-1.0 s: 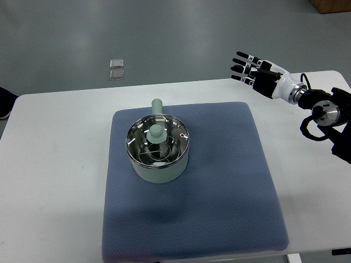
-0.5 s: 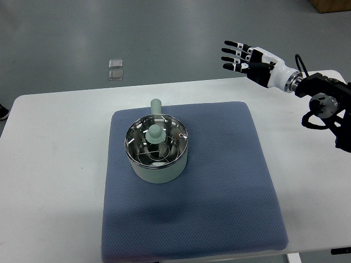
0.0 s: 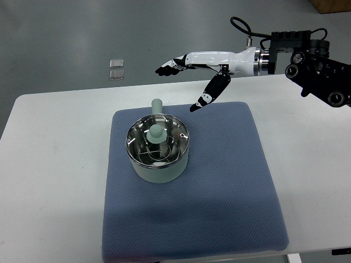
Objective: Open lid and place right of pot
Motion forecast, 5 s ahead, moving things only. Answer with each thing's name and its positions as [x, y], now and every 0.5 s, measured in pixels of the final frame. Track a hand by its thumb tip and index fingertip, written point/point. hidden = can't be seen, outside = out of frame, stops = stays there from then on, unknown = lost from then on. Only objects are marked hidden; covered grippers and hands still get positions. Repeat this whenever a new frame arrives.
glass pot lid with green knob: [157, 140] [157, 140] [157, 140] [157, 140] [157, 140] [157, 140] [161, 133] [165, 124] [169, 115] [205, 112] [218, 131]
white and black robot hand: [191, 110]/[158, 73] [179, 128]/[132, 111] [178, 135]/[133, 127] [178, 136]/[141, 132] [171, 136]/[143, 134] [167, 136]/[142, 134] [169, 127]/[147, 126] [172, 117]/[153, 116] [175, 106]/[159, 106] [211, 105]/[197, 103] [226, 124]/[205, 110]

